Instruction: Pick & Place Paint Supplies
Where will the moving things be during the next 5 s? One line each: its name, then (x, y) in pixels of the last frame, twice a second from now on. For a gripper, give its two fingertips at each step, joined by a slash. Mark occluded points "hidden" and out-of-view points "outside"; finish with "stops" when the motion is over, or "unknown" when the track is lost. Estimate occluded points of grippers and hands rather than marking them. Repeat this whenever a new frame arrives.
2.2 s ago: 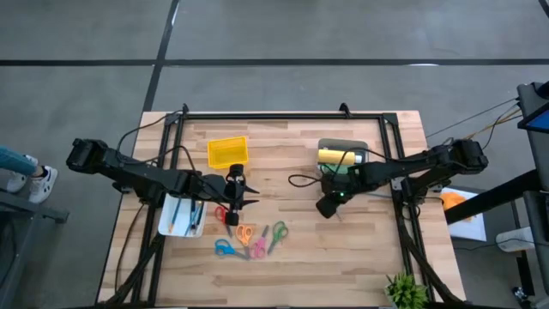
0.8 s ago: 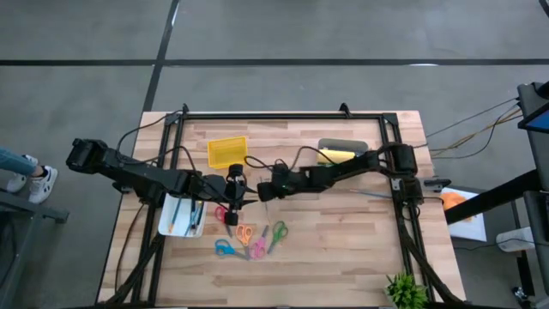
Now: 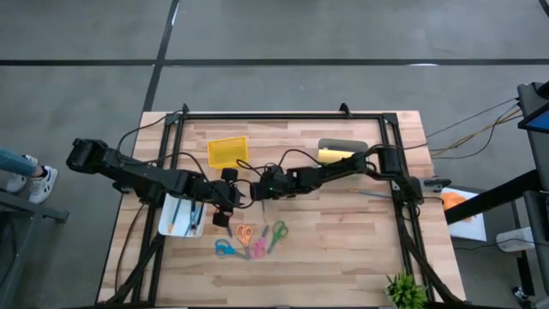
robot's right gripper: (261, 193)/(261, 193) (262, 193)/(262, 193) (261, 194)/(263, 194) (258, 194)/(265, 193) (260, 193)/(266, 190) (273, 192)/(278, 186) (302, 193)/(304, 186) (310, 190)/(312, 182) stops

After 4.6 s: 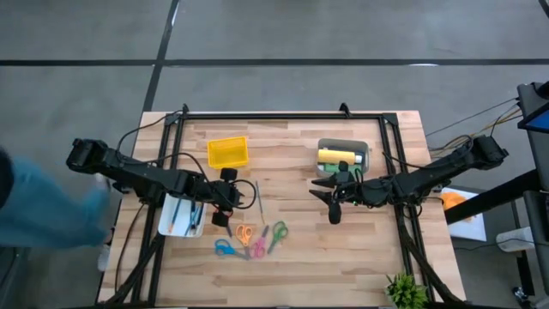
thin grey-green paintbrush: (260, 203) (260, 203) (260, 203) (260, 203) (260, 203) (260, 203) (259, 202) (258, 201) (246, 198) (226, 199) (193, 211)
robot's left gripper: (244, 196)/(243, 202) (245, 199)/(248, 203) (253, 197)/(257, 199) (259, 195)/(264, 195) (257, 196)/(262, 195) (255, 195)/(261, 194) (256, 193)/(257, 193) (257, 193)/(257, 193) (253, 196)/(253, 196) (227, 191)/(228, 191) (199, 193)/(200, 193)

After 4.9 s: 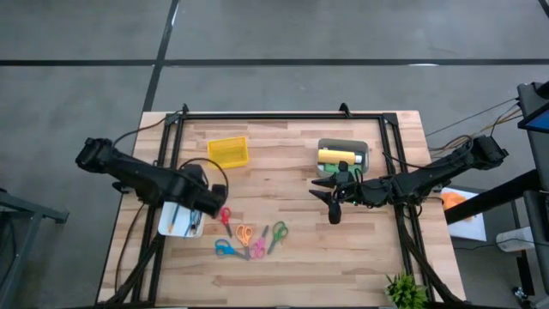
robot's left gripper: (202, 192)/(202, 192) (189, 201)/(190, 201) (189, 207)/(189, 207) (189, 208)/(191, 209) (188, 209)/(192, 209) (206, 193)/(210, 195) (241, 180)/(243, 183) (260, 194)/(261, 199) (254, 193)/(254, 197) (254, 193)/(254, 197) (250, 197)/(250, 201)

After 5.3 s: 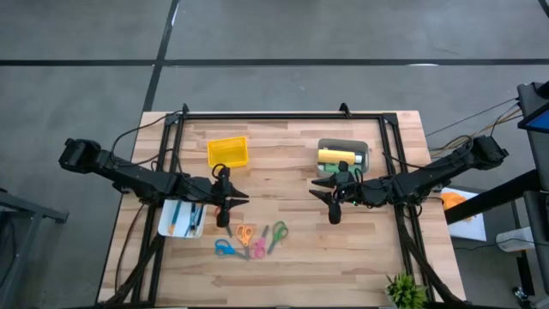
robot's right gripper: (309, 190)/(312, 183) (310, 191)/(311, 184) (352, 189)/(357, 183) (372, 196)/(376, 189) (374, 198)/(378, 192) (360, 185)/(367, 185) (362, 188)/(369, 188) (358, 191)/(365, 190) (352, 191)/(359, 191) (344, 193)/(349, 188) (355, 201)/(358, 195)

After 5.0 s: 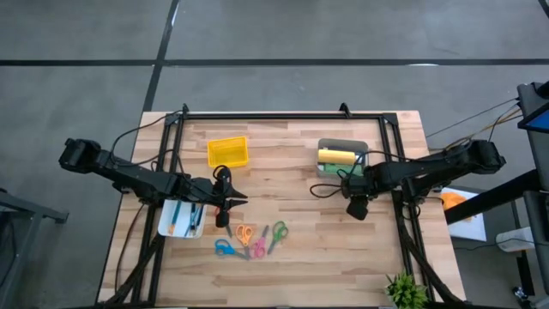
thin blue paintbrush: (371, 194) (371, 194) (371, 195) (371, 199) (371, 205) (364, 205) (344, 200) (317, 196) (288, 193) (278, 192) (268, 190)
robot's right gripper: (355, 201)/(358, 195) (358, 203)/(361, 196) (355, 202)/(358, 196) (355, 202)/(358, 196) (356, 198)/(356, 198) (355, 198)/(356, 198) (344, 196)/(344, 196) (308, 191)/(308, 190) (278, 187)/(278, 186) (269, 189)/(269, 188) (261, 189)/(262, 188)

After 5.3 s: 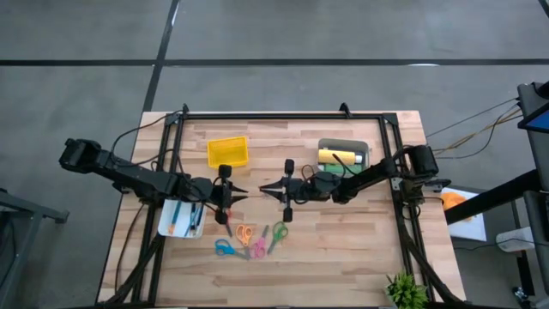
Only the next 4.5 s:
thin blue paintbrush: (261, 190) (261, 190) (261, 190) (260, 189) (259, 189) (258, 188) (254, 187) (249, 186) stops
robot's left gripper: (248, 192)/(247, 197) (248, 192)/(247, 197) (247, 187)/(248, 192) (247, 182)/(248, 196) (247, 182)/(247, 196) (247, 183)/(248, 197) (250, 181)/(252, 195) (250, 181)/(252, 195) (250, 181)/(252, 195) (251, 187)/(251, 189)
robot's right gripper: (260, 189)/(260, 188) (260, 189)/(260, 188) (260, 189)/(260, 188) (260, 189)/(260, 188) (260, 189)/(260, 188) (259, 188)/(259, 187) (248, 189)/(248, 188) (244, 186)/(244, 185) stops

